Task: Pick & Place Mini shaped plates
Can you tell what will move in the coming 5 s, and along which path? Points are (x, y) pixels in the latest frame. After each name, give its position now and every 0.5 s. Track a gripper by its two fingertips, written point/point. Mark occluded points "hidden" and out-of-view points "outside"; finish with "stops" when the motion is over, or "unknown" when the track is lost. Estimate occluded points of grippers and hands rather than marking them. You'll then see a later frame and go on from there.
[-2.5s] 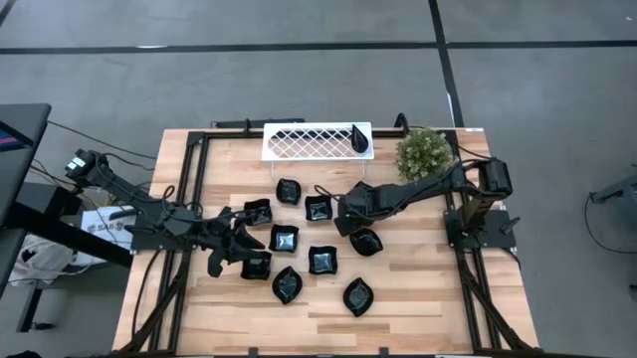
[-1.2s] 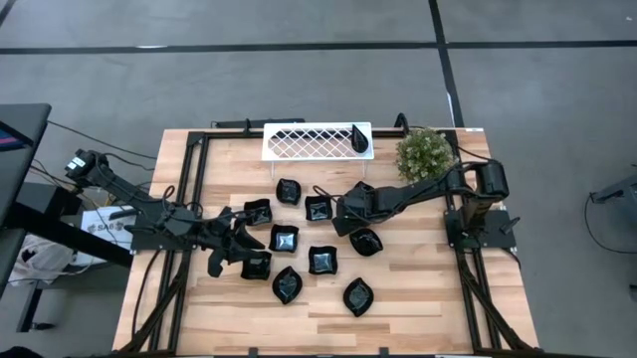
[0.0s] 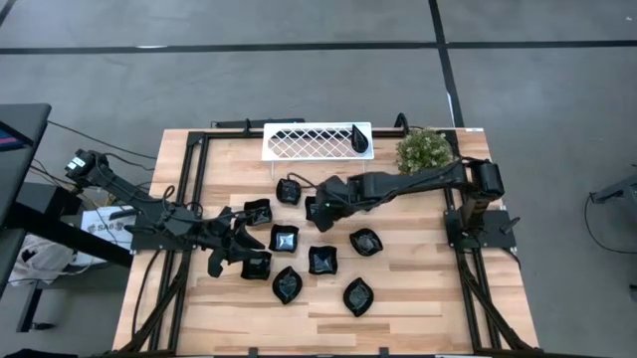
robot's left gripper: (264, 249)/(261, 256) (269, 232)/(267, 239) (274, 211)/(273, 217) (274, 200)/(275, 205) (274, 200)/(275, 205) (274, 200)/(275, 205) (275, 202)/(275, 208) (274, 206)/(275, 211) (274, 212)/(274, 218) (272, 222)/(271, 228) (271, 228)/(269, 234)
robot's right gripper: (329, 213)/(330, 213) (325, 176)/(325, 176) (363, 135)/(363, 135) (366, 132)/(366, 132) (363, 132)/(363, 132) (362, 133)/(364, 131) (352, 116)/(354, 114) (327, 118)/(328, 114) (339, 132)/(339, 127) (354, 150)/(355, 146) (360, 170)/(360, 166)

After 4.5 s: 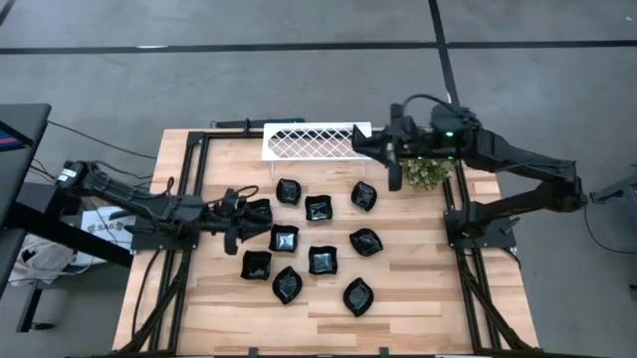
robot's left gripper: (272, 222)/(271, 228) (271, 228)/(269, 234) (267, 243)/(264, 250) (267, 241)/(264, 248) (264, 221)/(264, 229) (258, 225)/(259, 232) (267, 223)/(267, 230) (267, 223)/(268, 230) (267, 223)/(268, 230) (267, 223)/(268, 230) (253, 221)/(256, 227)
robot's right gripper: (354, 150)/(355, 146) (360, 170)/(360, 166) (329, 230)/(328, 227) (330, 240)/(330, 236) (359, 213)/(360, 209) (353, 208)/(355, 205) (326, 213)/(326, 210) (321, 223)/(321, 217) (319, 228)/(320, 219) (322, 225)/(323, 217) (351, 205)/(352, 197)

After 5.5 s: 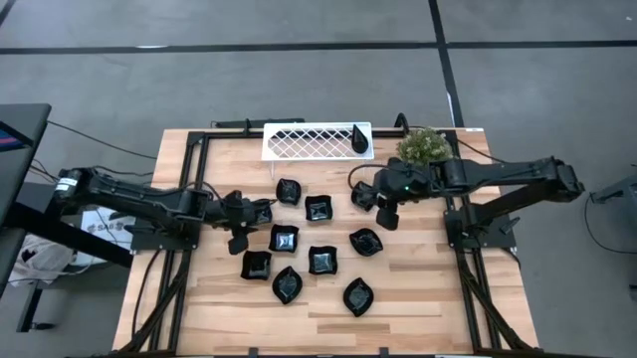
black square mini plate: (258, 212) (258, 212) (258, 212) (258, 212) (259, 213) (260, 215) (261, 203) (265, 170) (276, 137) (283, 128) (286, 135)
robot's left gripper: (257, 223)/(258, 230) (257, 226)/(258, 233) (257, 221)/(259, 228) (259, 221)/(261, 228) (260, 223)/(261, 228) (261, 229)/(261, 229) (259, 218)/(259, 218) (259, 173)/(260, 174) (277, 132)/(277, 132) (285, 144)/(285, 144) (284, 148)/(285, 150)
robot's right gripper: (366, 203)/(368, 195) (366, 210)/(368, 203) (366, 210)/(367, 203) (366, 210)/(367, 203) (366, 210)/(367, 203) (366, 210)/(367, 203) (363, 207)/(365, 199) (358, 202)/(361, 194) (362, 177)/(365, 170) (363, 170)/(367, 163) (363, 170)/(367, 164)

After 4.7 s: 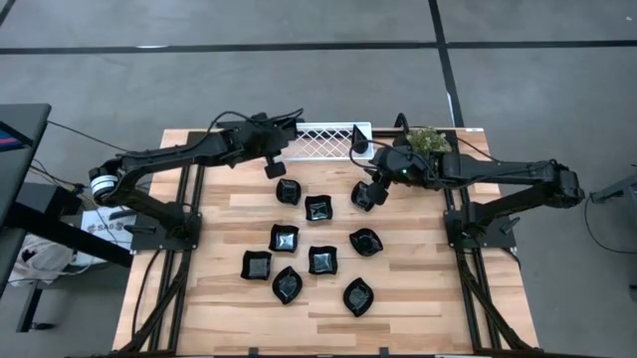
black square mini plate: (256, 266) (256, 266) (256, 266) (256, 266) (256, 266) (256, 266) (256, 266) (256, 266) (257, 266) (258, 268) (261, 252)
robot's left gripper: (285, 144)/(285, 144) (283, 148)/(284, 153) (276, 137)/(279, 145) (266, 186)/(266, 194) (254, 246)/(251, 253) (252, 269)/(249, 278) (255, 276)/(253, 285) (255, 275)/(254, 286) (255, 277)/(254, 284) (252, 284)/(252, 284) (254, 275)/(254, 276)
robot's right gripper: (363, 170)/(367, 163) (363, 171)/(367, 164) (363, 171)/(367, 164) (358, 173)/(362, 166) (353, 193)/(356, 185) (351, 206)/(355, 199) (347, 224)/(350, 216) stops

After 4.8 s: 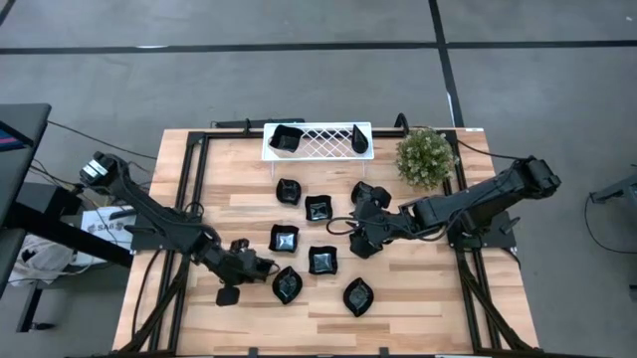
black square mini plate: (259, 268) (264, 227) (270, 172) (269, 115) (281, 121) (284, 128) (286, 131) stops
robot's left gripper: (253, 282)/(253, 282) (261, 248)/(261, 249) (271, 189)/(271, 189) (271, 129)/(271, 129) (283, 138)/(283, 139) (287, 143)/(287, 144) (284, 140)/(285, 147) (282, 138)/(284, 146) (282, 172)/(283, 180) (273, 204)/(273, 212) (271, 225)/(270, 233)
robot's right gripper: (346, 226)/(349, 218) (345, 226)/(348, 218) (342, 214)/(345, 207) (344, 172)/(347, 165) (346, 166)/(350, 159) (346, 166)/(350, 159) (346, 166)/(350, 159) (346, 166)/(350, 160) (348, 174)/(352, 167) (346, 186)/(350, 179) (346, 197)/(350, 190)

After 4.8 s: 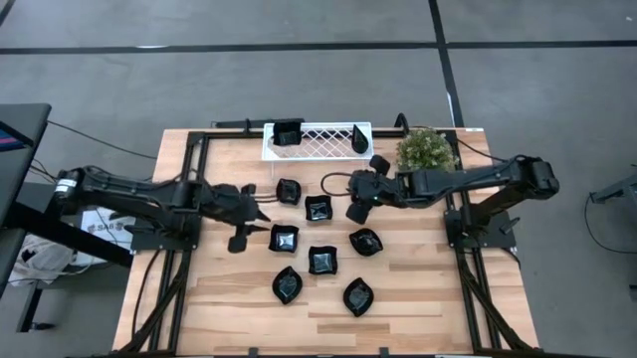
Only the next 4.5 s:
robot's left gripper: (271, 222)/(269, 229) (277, 237)/(276, 245) (279, 247)/(278, 255) (280, 248)/(278, 255) (280, 247)/(279, 257) (280, 245)/(279, 256) (280, 244)/(279, 254) (279, 247)/(278, 257) stops
robot's right gripper: (346, 191)/(349, 184) (351, 204)/(354, 197) (352, 214)/(356, 207) stops

